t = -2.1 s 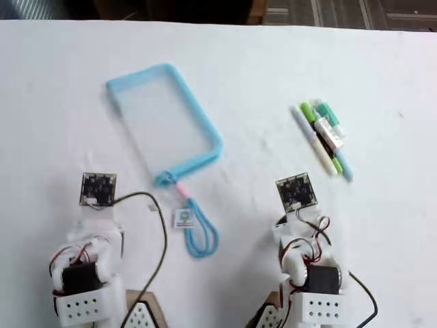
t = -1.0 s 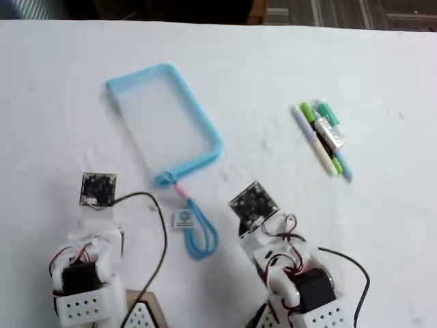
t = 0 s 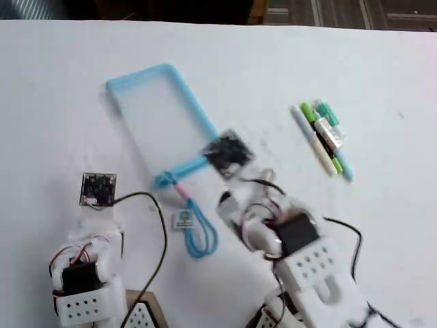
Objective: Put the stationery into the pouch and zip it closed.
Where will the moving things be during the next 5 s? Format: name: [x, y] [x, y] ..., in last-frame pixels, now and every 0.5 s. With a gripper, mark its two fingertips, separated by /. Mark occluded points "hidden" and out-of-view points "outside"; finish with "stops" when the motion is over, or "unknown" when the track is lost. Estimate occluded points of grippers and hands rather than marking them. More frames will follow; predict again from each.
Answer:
clear pouch with blue zipper: [164, 123] [164, 123] [164, 123] [164, 123] [165, 120] [167, 118] [167, 126] [166, 138] [165, 149] [164, 156] [163, 156]
left gripper: [106, 221]/[113, 221] [106, 221]/[113, 221] [106, 221]/[114, 221] [109, 213]/[128, 212] [119, 193]/[153, 190] [121, 170]/[159, 171] [111, 155]/[152, 156] [97, 156]/[144, 153] [83, 157]/[135, 150] [75, 156]/[130, 147] [78, 155]/[130, 143]
right gripper: [223, 196]/[240, 184] [182, 208]/[204, 188] [179, 200]/[197, 185] [185, 196]/[195, 188] [186, 185]/[193, 181] [185, 165]/[192, 160] [181, 153]/[188, 149] [177, 151]/[185, 146] [172, 148]/[182, 143] stops

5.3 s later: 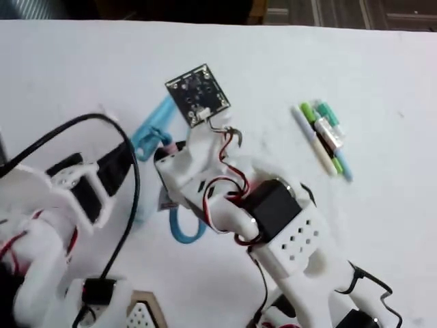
clear pouch with blue zipper: [163, 156] [157, 152] [152, 153] [146, 155] [142, 159] [139, 157] [138, 154] [140, 156] [132, 153] [112, 150] [108, 150]
left gripper: [79, 154]/[130, 141] [112, 147]/[132, 146] [126, 153]/[134, 157] [119, 159]/[128, 164] [108, 159]/[115, 163] [89, 152]/[96, 156] [90, 146]/[97, 150] [87, 144]/[94, 149] [85, 139]/[93, 142] [58, 149]/[90, 165] [29, 164]/[71, 171]
right gripper: [171, 148]/[180, 143] [174, 146]/[184, 140] [174, 145]/[184, 139] [171, 145]/[182, 140] [207, 116]/[216, 111] [216, 113]/[226, 107] [216, 118]/[226, 114] [224, 124]/[265, 95] [279, 120]/[376, 91] [252, 136]/[321, 117] [191, 159]/[238, 139]

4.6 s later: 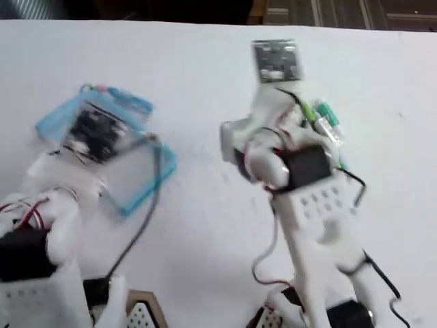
clear pouch with blue zipper: [108, 150] [108, 150] [108, 150] [108, 150] [108, 150] [122, 151] [136, 152] [158, 170] [172, 191] [172, 204] [171, 207]
left gripper: [52, 152]/[89, 171] [24, 167]/[67, 171] [22, 158]/[61, 162] [19, 149]/[56, 153] [17, 140]/[51, 143] [36, 135]/[67, 135] [54, 131]/[83, 126] [89, 127]/[119, 124] [118, 127]/[151, 126] [102, 128]/[138, 127] [40, 125]/[75, 117]
right gripper: [240, 140]/[300, 123] [179, 164]/[222, 143] [175, 161]/[217, 141] [171, 159]/[213, 139] [167, 156]/[208, 137] [190, 150]/[231, 134] [213, 143]/[254, 130] [212, 159]/[251, 145] [207, 187]/[244, 168] [196, 193]/[230, 171] [168, 154]/[205, 137]

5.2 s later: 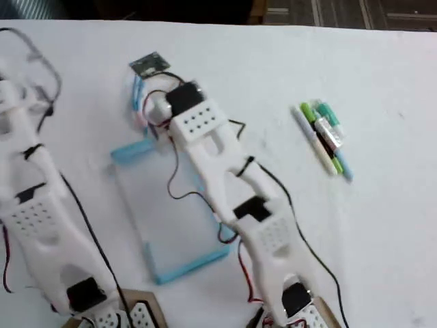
clear pouch with blue zipper: [171, 208] [171, 208] [171, 208] [171, 208] [173, 207] [175, 202] [172, 192] [172, 183] [187, 183] stops
left gripper: [15, 123]/[51, 113] [3, 151]/[33, 143] [1, 153]/[30, 146] [1, 152]/[29, 144] [4, 148]/[33, 140] [5, 135]/[36, 128] [17, 140]/[53, 134] [41, 148]/[82, 143] [79, 145]/[123, 141] [116, 151]/[155, 153] [147, 148]/[157, 154]
right gripper: [157, 139]/[195, 123] [145, 137]/[172, 121] [146, 140]/[164, 128] [151, 138]/[160, 132] [156, 134]/[163, 130] [162, 123]/[169, 119] [174, 117]/[182, 112] [193, 114]/[201, 110] [224, 116]/[232, 112] stops

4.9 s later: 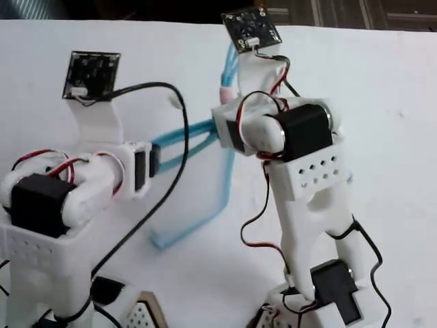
black and green pen: hidden hidden hidden [322, 138] [322, 138] [322, 138] [322, 138] hidden hidden hidden [305, 148]
lavender and cream pen: hidden hidden hidden [314, 141] [314, 141] [314, 141] [314, 141] [314, 141] [305, 144] [295, 148] [294, 154]
left gripper: [150, 148]/[159, 153] [139, 152]/[147, 156] [141, 153]/[149, 158] [143, 154]/[150, 159] [142, 156]/[150, 161] [142, 157]/[150, 162] [142, 157]/[150, 162] [142, 158]/[149, 162] [140, 157]/[147, 162] stops
right gripper: [224, 118]/[232, 114] [221, 119]/[231, 115] [247, 121]/[272, 116] [315, 126]/[352, 126] [318, 135]/[345, 120] [295, 131]/[321, 115] [303, 135]/[327, 118] [307, 137]/[329, 122] [295, 137]/[316, 122] [281, 131]/[305, 116] [278, 133]/[304, 119]

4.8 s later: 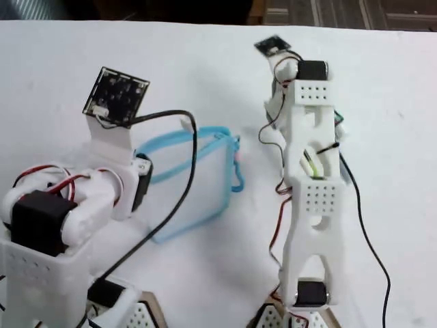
black and green pen: [305, 148] hidden hidden hidden hidden hidden hidden [282, 93] [252, 89] [225, 85] [204, 104]
lavender and cream pen: [295, 148] [292, 164] [290, 180] [290, 182] [286, 185] [286, 185] [286, 185] [286, 185] [286, 185] [286, 185] hidden
right gripper: [281, 122]/[305, 108] [275, 150]/[301, 135] [274, 169]/[301, 153] [282, 160]/[300, 148] [287, 154]/[296, 148] [293, 116]/[305, 114] [299, 79]/[315, 80] [298, 48]/[317, 52] [270, 44]/[290, 48] [240, 38]/[259, 42] [212, 58]/[230, 59]

